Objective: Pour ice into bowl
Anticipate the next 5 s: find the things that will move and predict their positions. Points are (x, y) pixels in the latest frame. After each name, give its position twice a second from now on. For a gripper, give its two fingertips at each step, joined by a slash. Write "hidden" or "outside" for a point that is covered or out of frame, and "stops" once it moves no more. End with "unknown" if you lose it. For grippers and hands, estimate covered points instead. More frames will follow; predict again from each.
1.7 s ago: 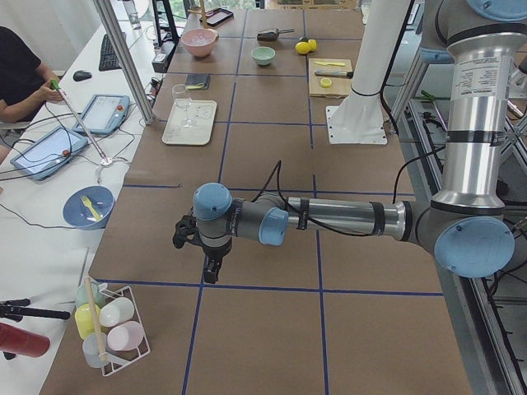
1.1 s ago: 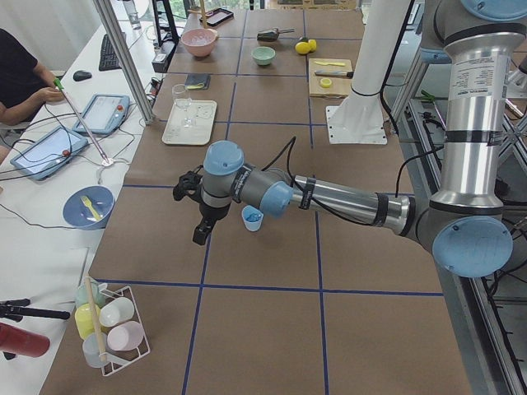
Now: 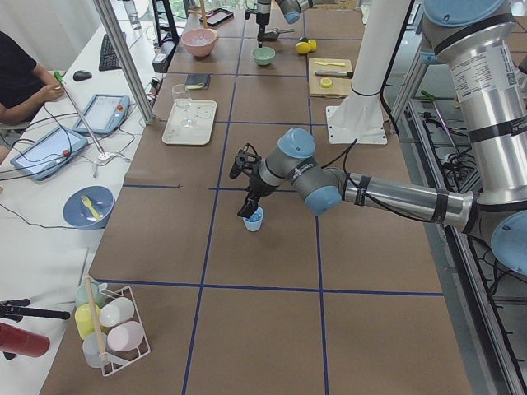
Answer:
green bowl: (263, 56) (263, 56) (261, 55) (258, 54) (256, 54) (252, 77) (254, 110) (255, 130) (255, 137) (256, 144) (256, 144)
robot's left gripper: (240, 215)/(248, 193) (241, 214)/(249, 192) (242, 210)/(250, 189) (249, 208)/(254, 187) (259, 210)/(263, 189) (271, 221)/(271, 201) (269, 224)/(269, 204) (265, 226)/(265, 206) (264, 228)/(264, 209) (262, 231)/(262, 212) (257, 230)/(257, 212)
robot's right gripper: (261, 50)/(263, 45) (266, 56)/(267, 50) (268, 57)/(268, 55) (267, 53)/(267, 52) (258, 54)/(258, 54) (257, 77)/(257, 76) (262, 109)/(262, 108) (257, 131)/(257, 131) (261, 137)/(261, 136) (263, 141)/(266, 131) (262, 139)/(266, 129)

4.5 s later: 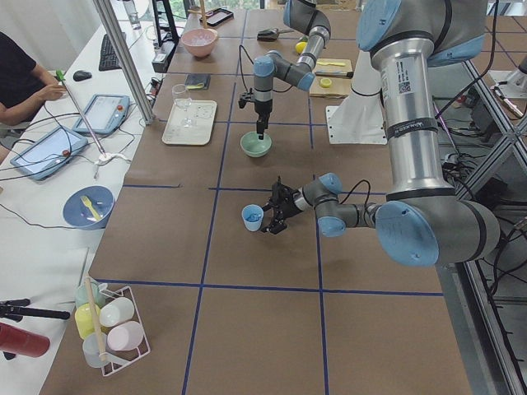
light blue cup: (253, 218) (253, 218) (252, 217) (251, 214) (245, 196) (240, 178) (235, 161) (242, 154) (243, 148) (244, 143) (250, 138)
robot's left gripper: (262, 231)/(262, 212) (257, 230)/(257, 212) (252, 231)/(252, 212) (250, 230)/(250, 213) (239, 225)/(241, 212) (232, 200)/(235, 188) (231, 169)/(235, 161) (237, 162)/(242, 155) (239, 155)/(245, 151) (237, 142)/(245, 146) (243, 133)/(251, 142)
robot's right gripper: (263, 141)/(266, 131) (262, 139)/(266, 129) (262, 138)/(266, 128) (261, 137)/(265, 127) (258, 128)/(263, 119) (257, 111)/(262, 103) (256, 107)/(261, 99) (257, 101)/(261, 94) (258, 97)/(262, 90) stops

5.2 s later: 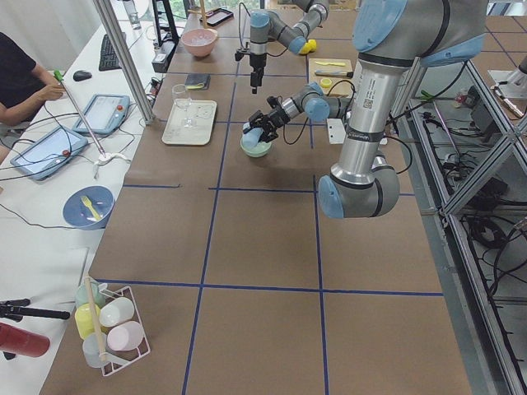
light blue cup: (252, 137) (251, 140) (251, 141) (250, 140) (249, 140) (248, 139) (247, 138) (249, 149) (252, 163) (254, 178) (254, 191)
robot's left gripper: (244, 134)/(252, 144) (242, 137)/(251, 150) (243, 138)/(250, 151) (242, 136)/(249, 150) (241, 136)/(248, 150) (241, 133)/(247, 147) (240, 134)/(246, 146) (242, 140)/(248, 148) (244, 153)/(249, 157) (248, 182)/(253, 179) (249, 199)/(255, 193)

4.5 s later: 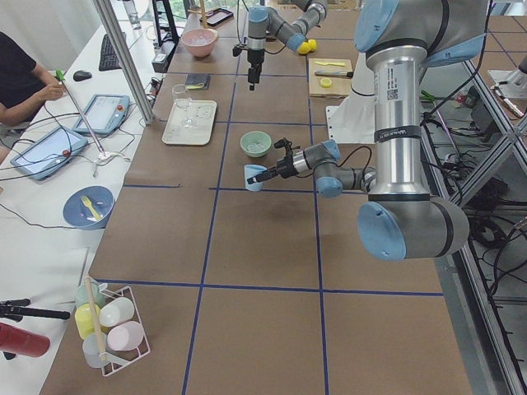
light blue cup: (254, 178) (254, 191) (253, 203) (252, 214) (253, 219) (254, 221) stops
robot's left gripper: (248, 182)/(253, 179) (249, 199)/(255, 193) (246, 211)/(252, 201) (246, 225)/(250, 213) (246, 227)/(250, 214) (246, 228)/(250, 215) (249, 234)/(255, 217) (252, 232)/(258, 213) (253, 228)/(260, 209) (242, 227)/(251, 209) (230, 223)/(241, 205)
robot's right gripper: (253, 93)/(258, 86) (253, 92)/(258, 86) (254, 92)/(258, 86) (254, 92)/(258, 85) (254, 91)/(259, 85) (254, 91)/(259, 85) (254, 91)/(259, 85) (256, 92)/(260, 86) (259, 97)/(263, 90) (261, 115)/(265, 107) (256, 132)/(260, 123)

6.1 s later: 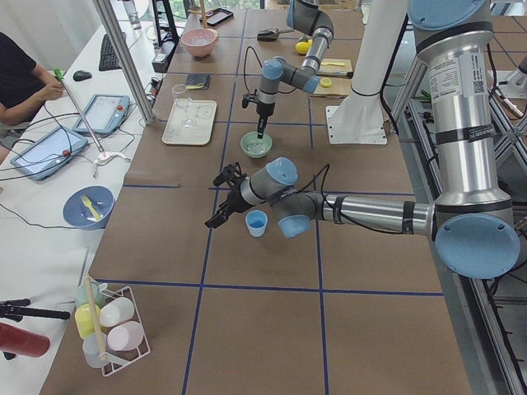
green bowl: (256, 144) (256, 118) (257, 91) (257, 70) (259, 56) (264, 53) stops
robot's left gripper: (207, 225)/(220, 209) (206, 229)/(219, 210) (183, 222)/(198, 205) (196, 239)/(211, 218) (214, 252)/(225, 229) (215, 254)/(226, 230) (215, 254)/(226, 230) (215, 253)/(226, 229) (212, 256)/(223, 231) (211, 257)/(223, 233) (214, 260)/(225, 235)
robot's right gripper: (261, 140)/(261, 139) (263, 123)/(263, 122) (262, 89)/(262, 89) (256, 68)/(256, 67) (261, 53)/(261, 52) (268, 51)/(268, 51) (268, 48)/(269, 46) (266, 33)/(265, 24) (267, 15)/(265, 8) (268, 7)/(267, 2) (269, 5)/outside

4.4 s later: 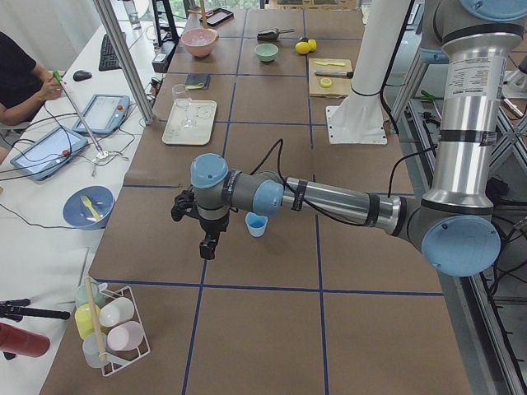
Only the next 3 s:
reacher stick with green handle: (82, 117) (80, 119) (80, 119) (80, 118) (80, 117) (87, 114) (91, 111)
robot's left gripper: (211, 257)/(223, 232) (213, 259)/(224, 234) (216, 268)/(226, 241) (221, 281)/(229, 252) stops

